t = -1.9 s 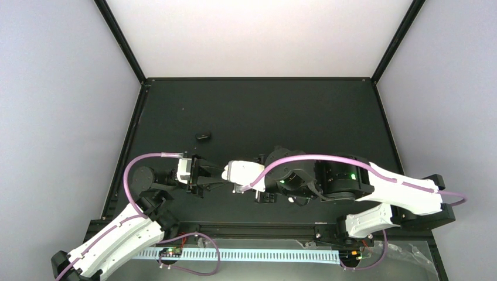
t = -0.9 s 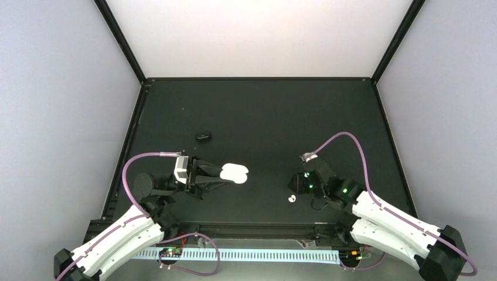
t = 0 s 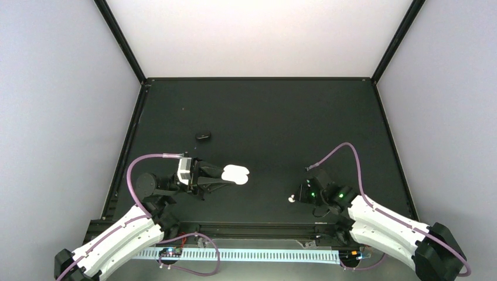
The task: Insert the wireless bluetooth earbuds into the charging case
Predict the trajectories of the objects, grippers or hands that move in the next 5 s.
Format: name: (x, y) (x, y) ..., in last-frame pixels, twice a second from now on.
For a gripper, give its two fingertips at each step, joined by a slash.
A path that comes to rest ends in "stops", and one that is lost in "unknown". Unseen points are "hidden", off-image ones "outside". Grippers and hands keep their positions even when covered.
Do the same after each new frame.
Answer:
white earbud: (291, 199) (290, 198) (281, 193) (272, 188) (263, 196) (262, 197) (265, 198) (266, 198) (266, 198) (266, 198) (262, 196)
right gripper: (294, 194)/(296, 200) (291, 194)/(294, 199) (282, 189)/(286, 195) (273, 184)/(278, 190) (261, 190)/(267, 197) (259, 192)/(266, 198) (263, 189)/(269, 194) (265, 190)/(270, 195) (265, 192)/(271, 197) (262, 192)/(270, 198) (260, 191)/(266, 196)

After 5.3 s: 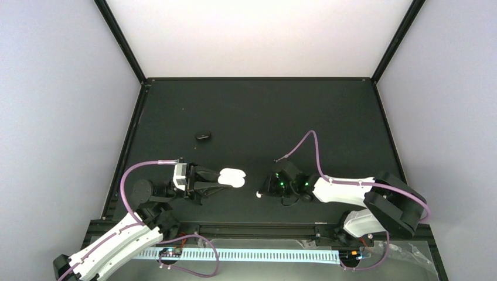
right gripper: (259, 190)/(263, 195) (256, 190)/(261, 194) (248, 194)/(256, 194) (249, 200)/(254, 200) (253, 196)/(257, 198) (255, 193)/(260, 195) (255, 191)/(260, 193) (255, 189)/(260, 192) (254, 189)/(259, 192) (259, 189)/(263, 190) (260, 188)/(265, 189)

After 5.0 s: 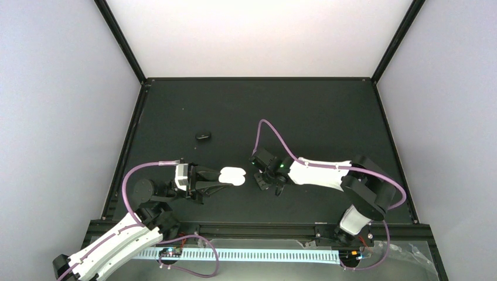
white earbud: hidden hidden hidden (270, 162) (255, 175) (251, 177) hidden hidden hidden hidden hidden
right gripper: (260, 188)/(265, 189) (268, 175)/(271, 179) (276, 160)/(278, 165) (272, 159)/(273, 165) (257, 174)/(257, 178) (247, 177)/(247, 181) (238, 179)/(239, 183) (236, 179)/(237, 183) stops

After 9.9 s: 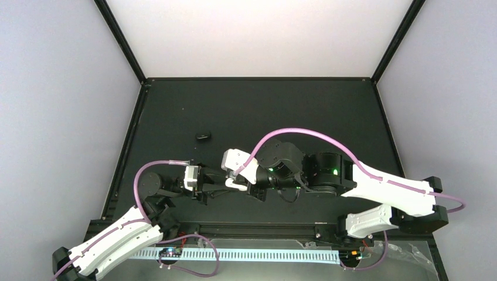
white charging case: (237, 181) (237, 181) (236, 180) (236, 180) (236, 180) (234, 180) (234, 180) (234, 178) (234, 175) (233, 171) (230, 175)
left gripper: (235, 179)/(237, 189) (235, 179)/(237, 189) (234, 178)/(236, 189) (234, 178)/(236, 188) (234, 178)/(237, 188) (233, 179)/(235, 188) (232, 179)/(235, 188) (232, 177)/(234, 187) (232, 174)/(234, 183) (230, 169)/(233, 179) (228, 173)/(230, 182)
right gripper: (234, 179)/(235, 182) (233, 179)/(234, 182) (231, 179)/(232, 183) (232, 180)/(233, 183) (237, 177)/(238, 181) (232, 179)/(233, 182) (231, 178)/(232, 181) (232, 174)/(234, 177) (237, 166)/(239, 170) stops

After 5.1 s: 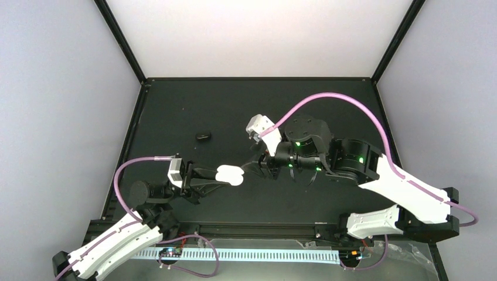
white charging case: (230, 175) (232, 183) (233, 183) (234, 182) (235, 181) (236, 177) (234, 178) (233, 174) (231, 154) (225, 145) (214, 151)
left gripper: (228, 174)/(229, 183) (229, 181)/(230, 191) (230, 180)/(232, 190) (231, 179)/(233, 189) (233, 178)/(234, 187) (233, 173)/(236, 183) (232, 174)/(234, 183) (231, 170)/(234, 179) (230, 150)/(233, 157) (225, 140)/(228, 146) (213, 147)/(217, 152)
right gripper: (240, 165)/(241, 169) (239, 170)/(240, 173) (242, 167)/(243, 176) (247, 162)/(247, 178) (252, 157)/(250, 179) (248, 163)/(244, 183) (242, 170)/(238, 189) (244, 172)/(244, 190) (265, 172)/(270, 188) (277, 173)/(286, 188) (275, 177)/(286, 192)

